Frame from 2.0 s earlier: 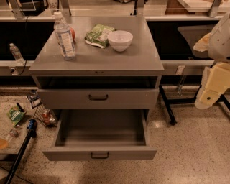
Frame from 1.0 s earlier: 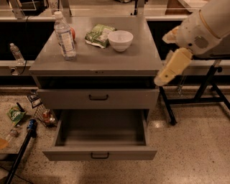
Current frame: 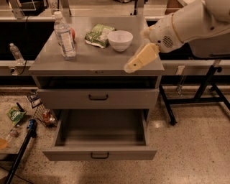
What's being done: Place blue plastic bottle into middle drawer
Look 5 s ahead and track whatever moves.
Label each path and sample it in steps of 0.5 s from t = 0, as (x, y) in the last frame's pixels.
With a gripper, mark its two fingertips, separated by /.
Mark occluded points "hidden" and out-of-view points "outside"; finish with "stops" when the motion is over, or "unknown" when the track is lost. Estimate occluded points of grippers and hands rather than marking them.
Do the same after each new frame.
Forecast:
robot gripper with yellow fingers: (126, 70)/(142, 33) (103, 60)/(124, 30) (80, 59)/(104, 32) (79, 57)/(101, 32) (77, 55)/(98, 33) (75, 53)/(95, 32) (71, 49)/(90, 31) (60, 46)/(77, 28) (56, 42)/(71, 27) (56, 37)/(68, 26) (55, 33)/(64, 25)

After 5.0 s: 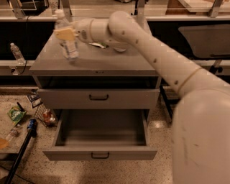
clear plastic bottle with blue and white label: (67, 36) (79, 45) (87, 66) (89, 84) (86, 91) (82, 100) (74, 113) (69, 118) (68, 124) (71, 127) (73, 127)
robot gripper with yellow fingers: (55, 33)/(64, 25) (68, 42)/(78, 32) (76, 65)/(86, 53) (79, 83)/(89, 70) (77, 90)/(86, 78) (73, 99)/(82, 88) (68, 114)/(75, 102) (63, 120)/(71, 106) (61, 125)/(70, 112) (64, 129)/(72, 116) (66, 130)/(73, 116)

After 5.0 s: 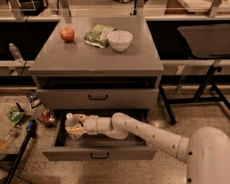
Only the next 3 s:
clear plastic bottle with blue and white label: (73, 127) (74, 128) (75, 128) (77, 131) (78, 133) stops
robot gripper with yellow fingers: (66, 130)/(73, 116) (67, 131)/(74, 118) (68, 131)/(75, 118) (68, 134)/(76, 119) (70, 138)/(81, 119) (76, 141)/(89, 121) (88, 139)/(97, 128)

